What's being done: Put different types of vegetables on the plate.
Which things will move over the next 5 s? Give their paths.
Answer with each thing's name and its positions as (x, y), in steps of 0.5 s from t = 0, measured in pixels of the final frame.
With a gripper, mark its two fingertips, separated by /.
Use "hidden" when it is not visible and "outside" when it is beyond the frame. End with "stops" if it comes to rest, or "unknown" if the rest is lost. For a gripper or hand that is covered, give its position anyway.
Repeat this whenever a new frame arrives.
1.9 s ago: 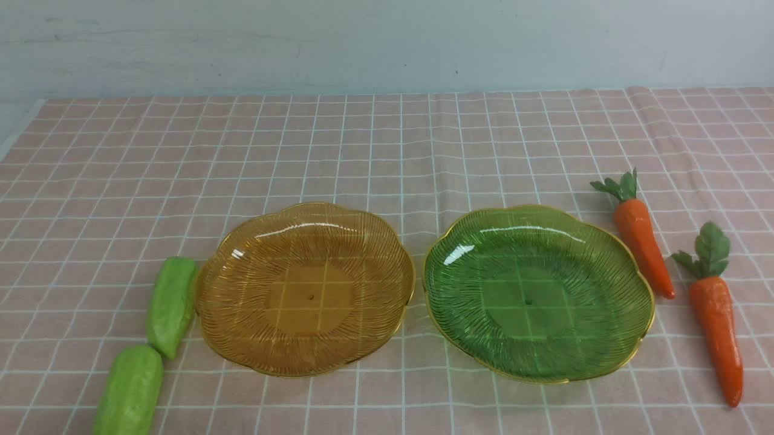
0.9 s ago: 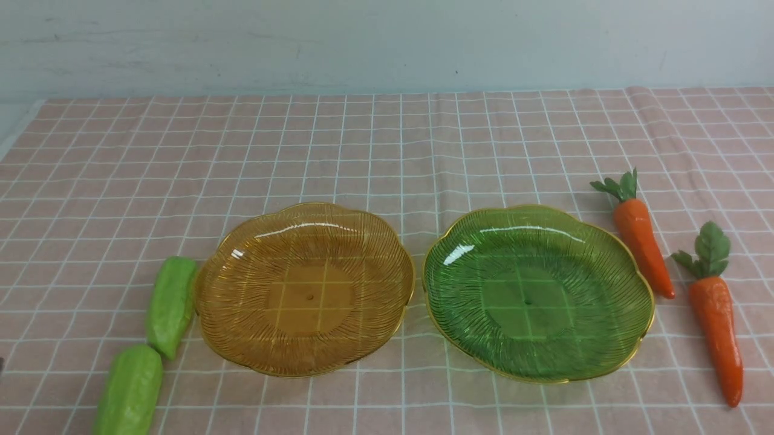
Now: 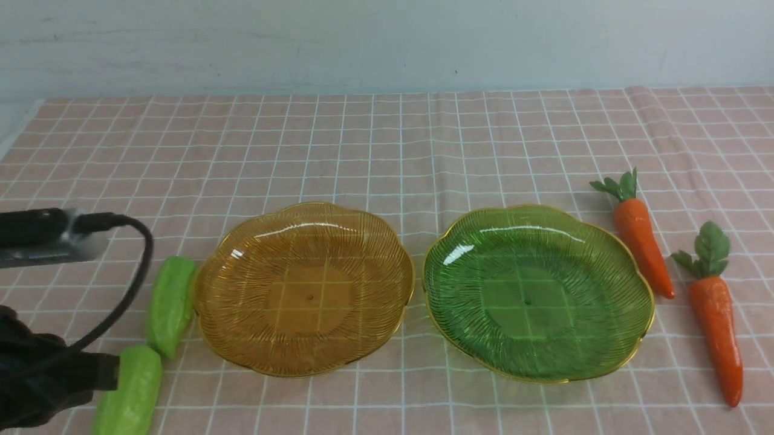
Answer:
green bitter gourd: (128, 394) (128, 394) (128, 394) (136, 386) (188, 344) (287, 296) (290, 282) stops
green bitter gourd: (172, 304) (172, 304) (172, 304) (172, 304) (172, 304) (172, 304) (172, 304) (172, 304) (163, 311) (193, 288) (265, 256)
robot's left gripper: (94, 387)/(94, 387) (103, 367)/(103, 367) (95, 385)/(164, 387) (116, 402)/(151, 398) (268, 287)/(306, 286) (161, 249)/(166, 249) (139, 247)/(181, 246) (148, 280)/(197, 278) (148, 269)/(176, 269) (336, 232)/(362, 234) (348, 257)/(393, 262)
robot's right gripper: outside outside (768, 313)/(768, 313) (768, 311)/(768, 311) (768, 310)/(768, 310) (767, 314)/(767, 314) (766, 316)/(766, 316) (765, 320)/(765, 320) outside outside (766, 292)/outside

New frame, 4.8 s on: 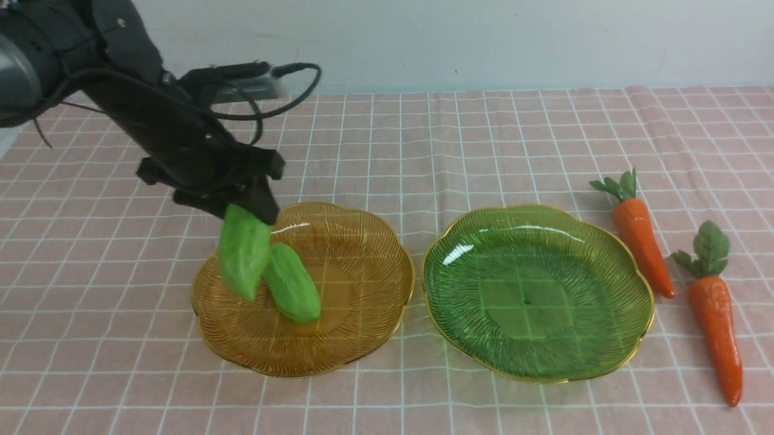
green bitter gourd: (244, 248) (296, 268) (348, 289) stops
carrot with large leaves: (715, 311) (715, 311) (715, 311) (693, 268) (602, 234) (539, 283) stops
carrot with small leaves: (639, 234) (639, 234) (639, 234) (639, 234) (639, 234) (632, 226) (610, 194) (573, 192) (488, 302) (495, 303) (495, 303)
robot's left gripper: (360, 253)/(391, 255) (355, 223)/(386, 227) (282, 156)/(282, 156) (187, 307)/(187, 307) (56, 347)/(56, 347) outside outside outside outside outside outside
robot's right gripper: outside (697, 321)/(754, 335) (674, 238)/(702, 244) (548, 238)/(595, 234) (615, 207)/(663, 208) (621, 153)/(650, 154) (478, 246)/(520, 242) (567, 111)/(573, 109) outside outside outside

